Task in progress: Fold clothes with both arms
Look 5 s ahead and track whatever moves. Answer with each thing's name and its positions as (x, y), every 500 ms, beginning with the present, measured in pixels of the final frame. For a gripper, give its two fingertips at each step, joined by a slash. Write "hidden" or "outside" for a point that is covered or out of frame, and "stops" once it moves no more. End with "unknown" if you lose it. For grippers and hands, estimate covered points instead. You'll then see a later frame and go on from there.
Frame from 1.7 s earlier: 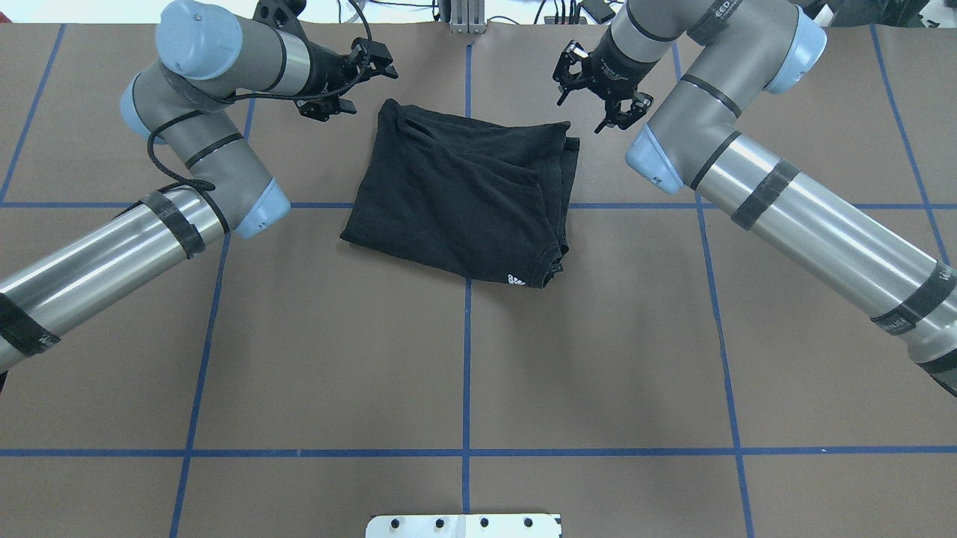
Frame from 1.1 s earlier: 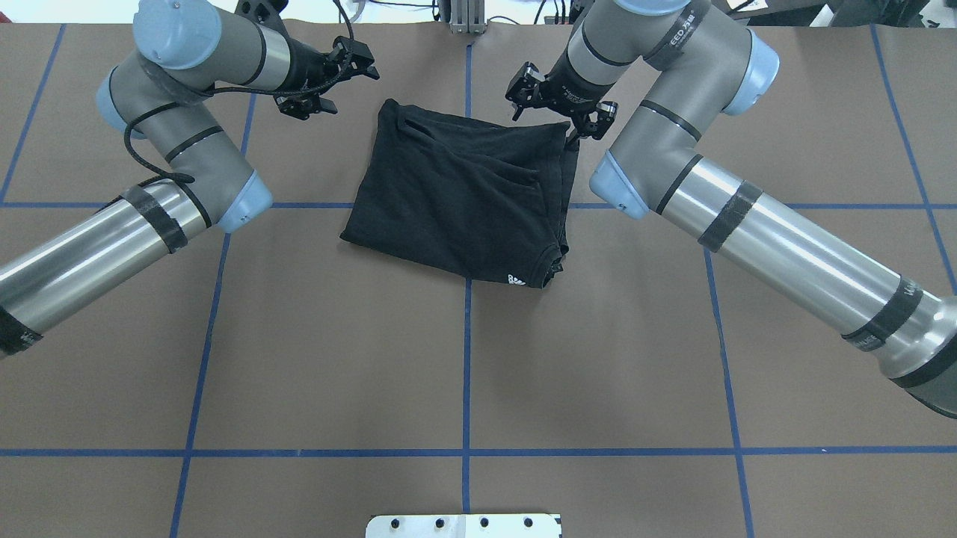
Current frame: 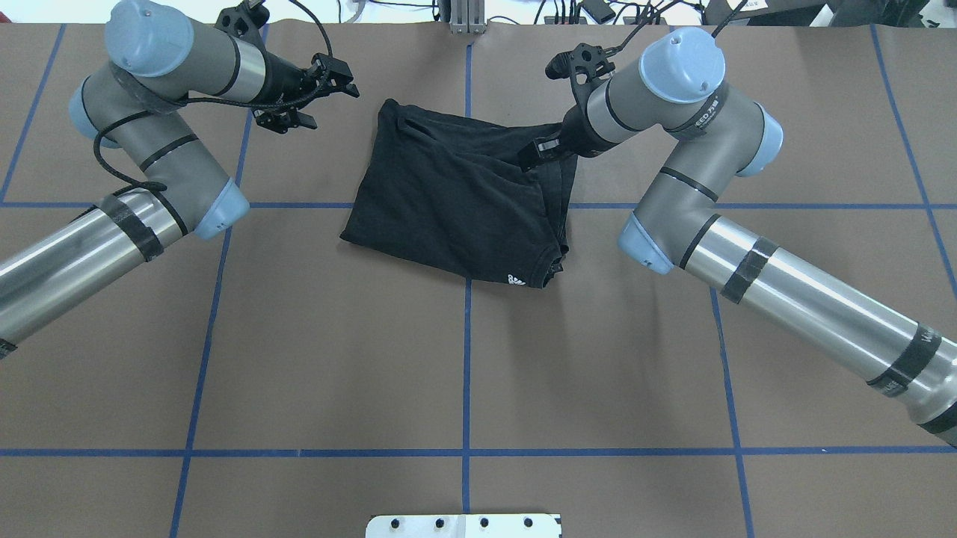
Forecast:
robot's left gripper: (317, 123)/(356, 95) (311, 129)/(349, 100) (304, 135)/(343, 107) stops
robot's right gripper: (523, 166)/(561, 155) (515, 177)/(544, 165) (506, 190)/(527, 179) (514, 189)/(532, 179) (514, 199)/(530, 191) (522, 190)/(522, 190) (526, 169)/(526, 169) (523, 171)/(523, 171) (509, 182)/(519, 177) (502, 196)/(533, 180) (506, 202)/(526, 191)

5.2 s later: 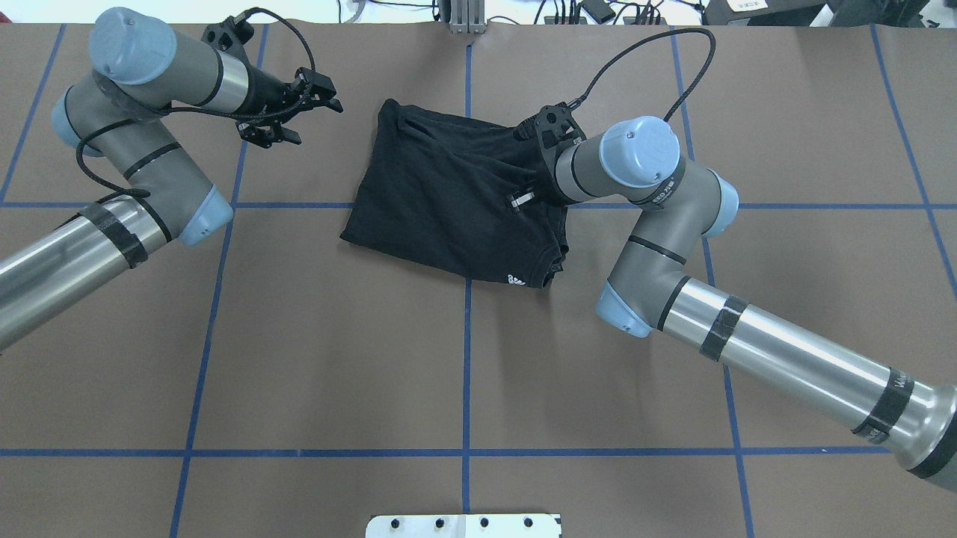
robot's right gripper: (510, 201)/(527, 191) (515, 199)/(531, 190) (519, 199)/(526, 195) (520, 194)/(520, 194) (521, 180)/(521, 180) (525, 179)/(525, 179) (528, 175)/(530, 173) (517, 181)/(550, 162) (515, 200)/(547, 180) (524, 208)/(547, 192) (526, 213)/(545, 200)

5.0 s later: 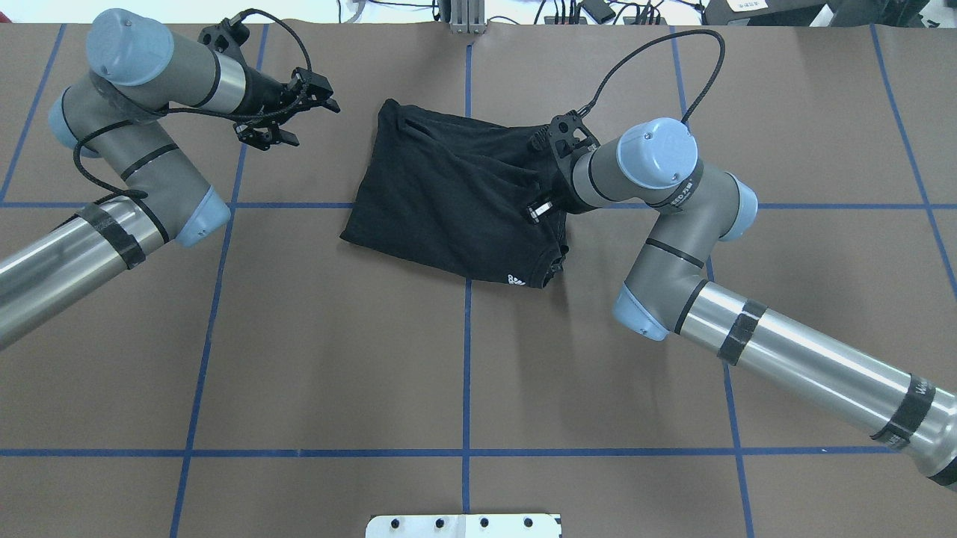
black folded shirt: (464, 191) (464, 191) (465, 191) (468, 191) (474, 189) (481, 186) stops
robot's left gripper: (299, 140)/(336, 110) (299, 141)/(337, 111) (300, 140)/(337, 110) (301, 139)/(338, 109) (302, 139)/(340, 109) (304, 141)/(341, 110) (308, 134)/(345, 103) (277, 97)/(317, 73) (129, 68)/(175, 66) outside/(33, 88) outside
robot's right gripper: (526, 212)/(545, 199) (530, 215)/(541, 207) (534, 209)/(535, 208) (549, 181)/(549, 181) (557, 176)/(558, 176) (569, 164)/(570, 164) (574, 142)/(600, 128) (627, 109)/(673, 93) (748, 89)/(802, 78) (870, 112)/(928, 96) (905, 120)/outside

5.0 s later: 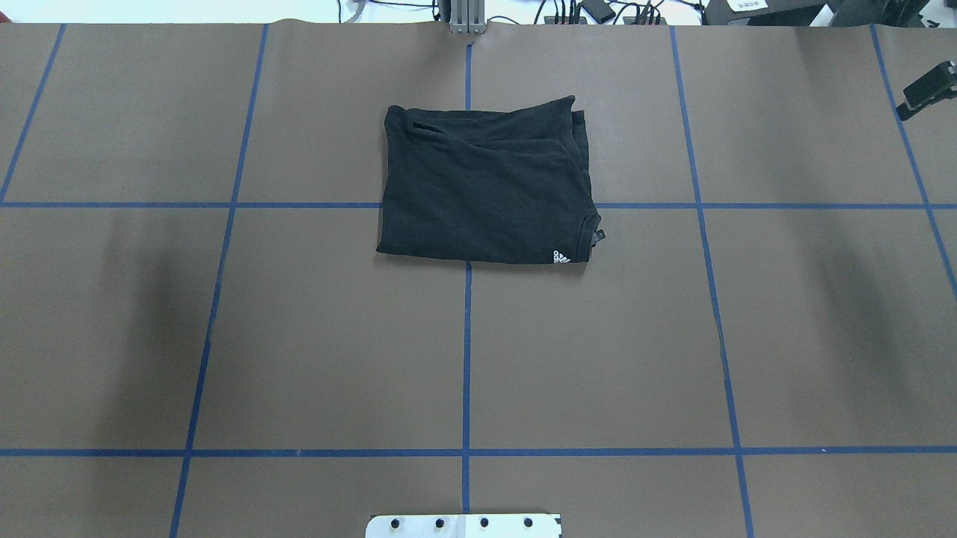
robot's right gripper: (903, 117)/outside (949, 176)/outside outside outside outside outside outside outside outside outside outside

